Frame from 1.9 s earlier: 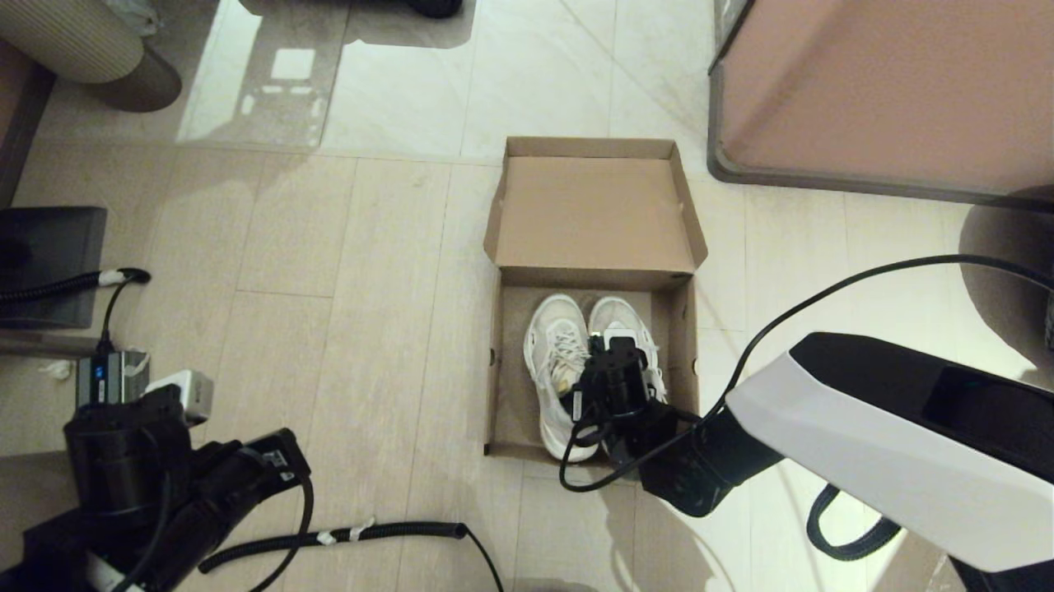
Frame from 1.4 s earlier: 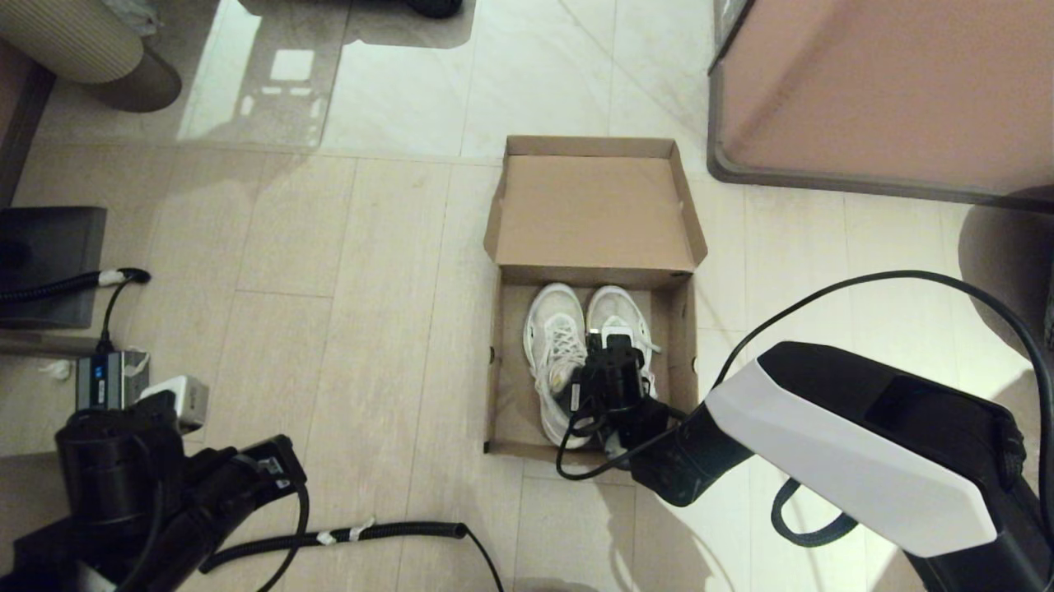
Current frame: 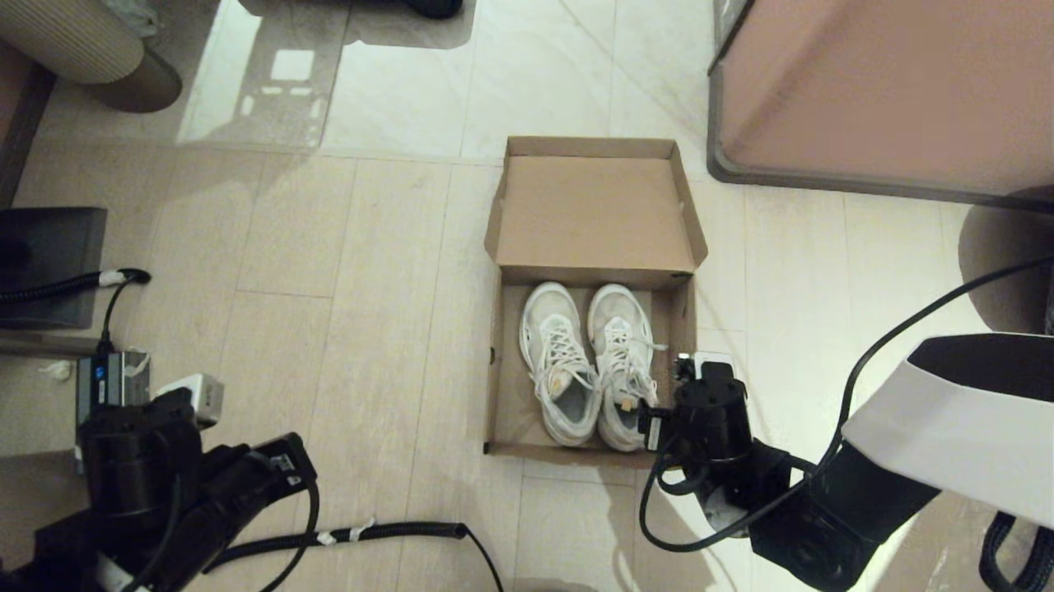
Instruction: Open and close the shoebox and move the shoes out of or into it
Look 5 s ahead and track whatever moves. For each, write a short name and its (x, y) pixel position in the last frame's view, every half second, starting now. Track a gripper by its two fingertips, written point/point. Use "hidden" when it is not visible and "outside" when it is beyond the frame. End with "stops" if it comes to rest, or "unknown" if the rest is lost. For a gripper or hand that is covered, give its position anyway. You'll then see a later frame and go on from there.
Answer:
brown cardboard shoebox: (593, 303) (593, 303) (593, 303) (593, 303) (593, 303) (593, 303) (593, 303) (591, 305) (583, 311) (574, 319) (572, 321)
white sneaker: (558, 363) (558, 363) (558, 363) (558, 363) (558, 363) (558, 363) (558, 363) (556, 365) (550, 372) (544, 382) (541, 384)
white sneaker: (622, 367) (622, 367) (622, 367) (622, 367) (622, 367) (622, 367) (622, 367) (620, 368) (612, 374) (607, 383) (605, 385)
robot's left gripper: (289, 449)/(292, 448) (291, 454)/(294, 453) (291, 452)/(294, 451) (311, 416)/(314, 415) (397, 429)/(399, 429) (478, 444)/(480, 444) (512, 457)/(514, 457) (494, 448)/(497, 449) (482, 465)/(483, 465) (474, 483)/(476, 483) (471, 487)/(473, 487)
robot's right gripper: (640, 400)/(707, 407) (675, 419)/(686, 421) (676, 451)/(678, 451) (678, 489)/(680, 489) (679, 479)/(682, 479) (677, 459)/(679, 459) (676, 446)/(678, 446) (688, 440)/(690, 440) (692, 433)/(694, 433) (695, 438)/(697, 438) (677, 436)/(679, 435)

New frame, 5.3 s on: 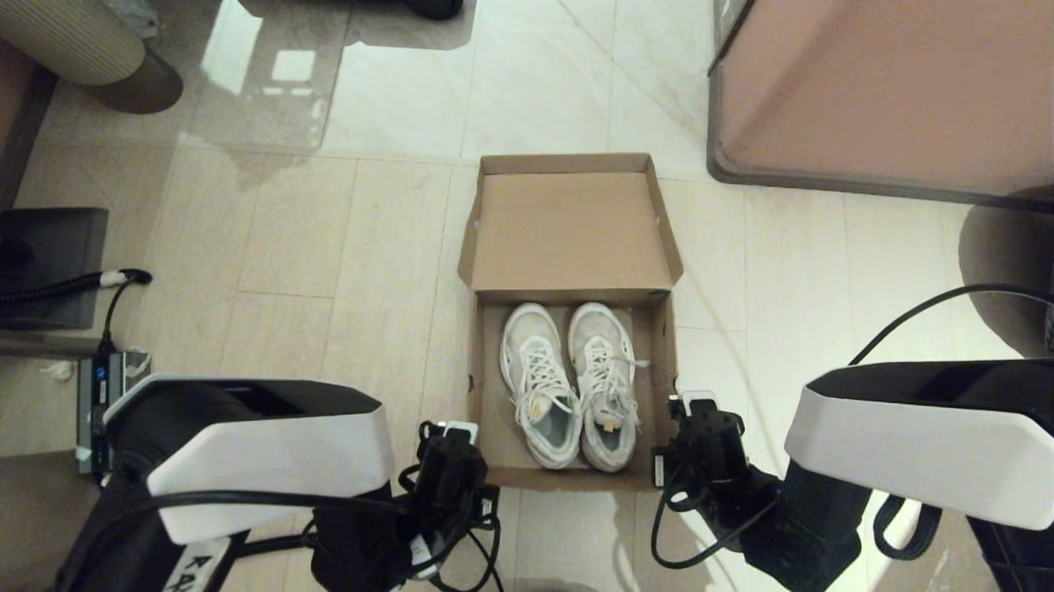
brown cardboard shoebox: (570, 322) (572, 324) (576, 326) (585, 332) (595, 337) stops
white sneaker: (540, 385) (542, 387) (544, 389) (552, 394) (560, 400) stops
white sneaker: (603, 386) (605, 388) (609, 391) (616, 397) (622, 403) stops
robot's left gripper: (468, 489)/(470, 489) (468, 488)/(470, 489) (469, 489)/(471, 490) (466, 498)/(468, 499) (475, 513)/(478, 513) (460, 501)/(463, 501) (447, 409)/(449, 409) (392, 365)/(394, 365) (403, 354)/(405, 354) (413, 348)/(415, 348) (429, 313)/(430, 313)
robot's right gripper: (674, 443)/(676, 443) (675, 450)/(677, 450) (680, 464)/(682, 464) (694, 486)/(697, 486) (693, 474)/(695, 474) (679, 457)/(681, 456) (712, 377)/(714, 377) (806, 349)/(809, 350) (825, 363)/(827, 365) (799, 347)/(800, 348) (783, 320)/(784, 321)

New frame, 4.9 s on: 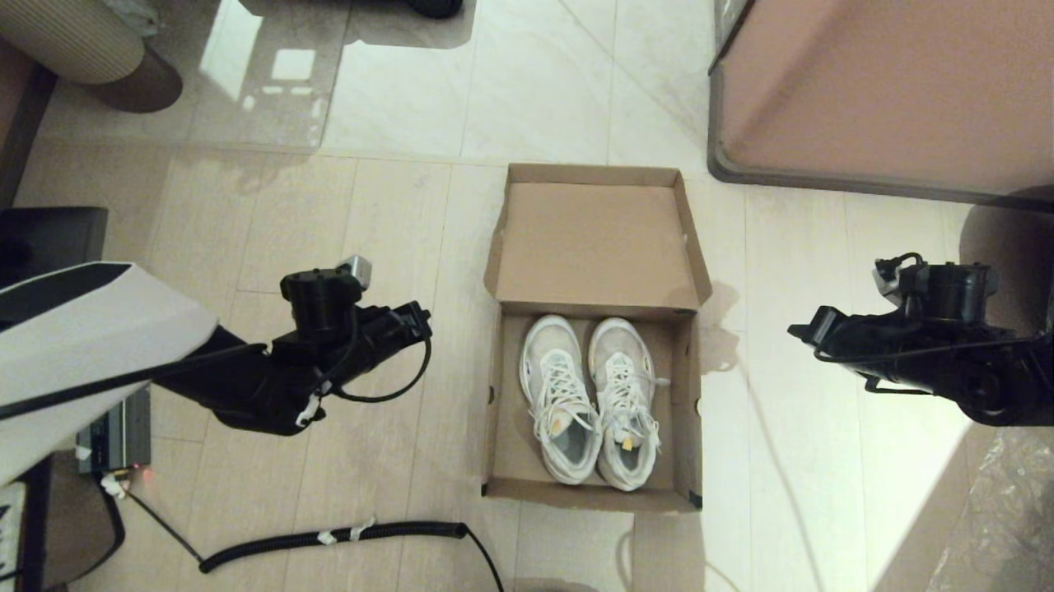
robot's left gripper: (424, 322)/(426, 322) (440, 290)/(441, 290) (453, 287)/(454, 286) (467, 291)/(468, 290) (473, 291)/(474, 291) (476, 293)/(477, 292) (480, 295)/(481, 294) (481, 295)/(483, 295) (486, 293)/(487, 292) (489, 300)/(491, 299) (495, 308)/(496, 307)
robot's right gripper: (790, 327)/(792, 328) (760, 312)/(762, 313) (727, 285)/(728, 286) (700, 283)/(701, 285) (697, 266)/(697, 268) (685, 266)/(684, 268) (677, 270)/(676, 271) (676, 255)/(675, 257) (672, 260)/(671, 261) (672, 268)/(672, 270) (678, 270)/(678, 272)

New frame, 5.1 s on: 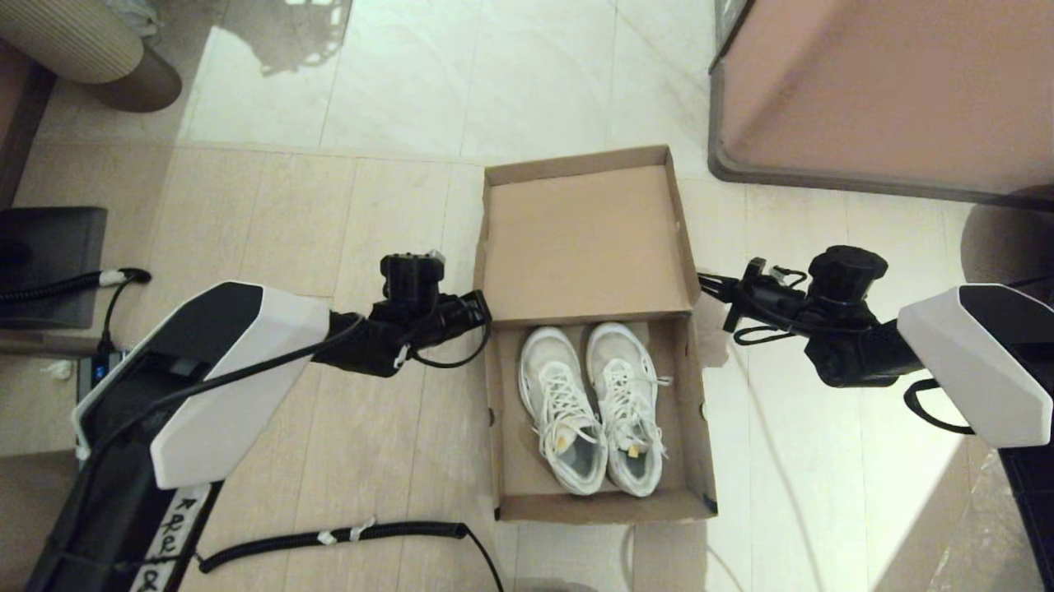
brown cardboard shoebox: (593, 337) (593, 359) (598, 364) (603, 368) (608, 372) (612, 374) (618, 361) (625, 343) (632, 333) stops
white sneaker: (562, 409) (554, 426) (558, 429) (562, 431) (567, 433) stops
white sneaker: (626, 409) (620, 431) (624, 435) (628, 437) (633, 440) stops
robot's left gripper: (495, 315)/(496, 314) (495, 324)/(497, 323) (501, 327)/(502, 326) (505, 330)/(507, 330) (508, 335)/(510, 334) (513, 339)/(514, 339) (515, 340)/(516, 339) (513, 333)/(515, 332) (505, 318)/(507, 318) (497, 288)/(498, 287) (441, 217)/(443, 216)
robot's right gripper: (681, 275)/(681, 277) (693, 305)/(692, 307) (709, 295)/(709, 297) (715, 286)/(714, 288) (694, 303)/(694, 305) (692, 293)/(692, 295) (696, 270)/(696, 272) (697, 266)/(696, 267) (705, 251)/(703, 253) (710, 244)/(710, 246) (717, 229)/(716, 231)

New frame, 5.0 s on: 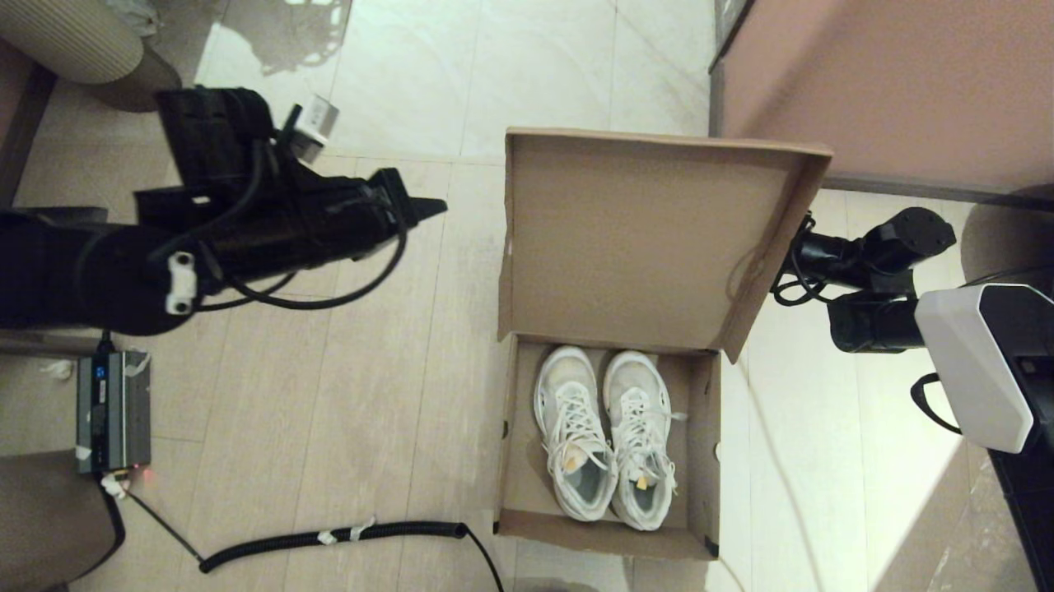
brown cardboard shoebox: (636, 327) (634, 331) (633, 335) (632, 345) (631, 357) (632, 383) (640, 429) (622, 451) (614, 447) stops
robot's left gripper: (441, 217)/(443, 216) (417, 172)/(418, 171) (450, 180)/(451, 180) (460, 205)/(461, 204) (477, 210)/(478, 209) (503, 207)/(505, 206) (553, 222)/(554, 221) (571, 267)/(573, 267) (521, 269)/(523, 269) (411, 330)/(413, 329) (297, 370)/(299, 369)
robot's right gripper: (717, 229)/(716, 231) (723, 223)/(722, 225) (731, 211)/(730, 214) (733, 223)/(732, 225) (732, 240)/(732, 243) (741, 260)/(741, 264) (757, 283)/(756, 287) (776, 281)/(775, 285) (852, 229)/(850, 233) (996, 456)/(991, 458) (1019, 496)/(1015, 499)

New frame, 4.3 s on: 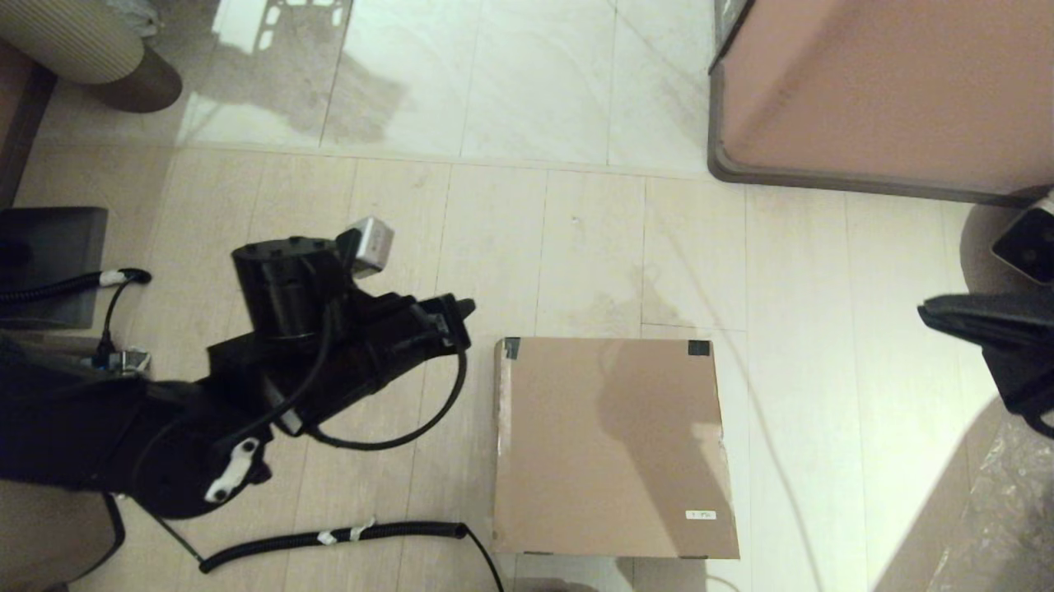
robot's left gripper: (468, 308)/(470, 308) (355, 355)/(357, 355) (256, 397)/(259, 396) (245, 463)/(249, 463) (188, 546)/(192, 546) outside outside outside outside outside outside
robot's right gripper: (935, 301)/(931, 305) (1029, 501)/(1025, 502) (992, 514)/(990, 516) outside outside outside outside outside outside outside outside

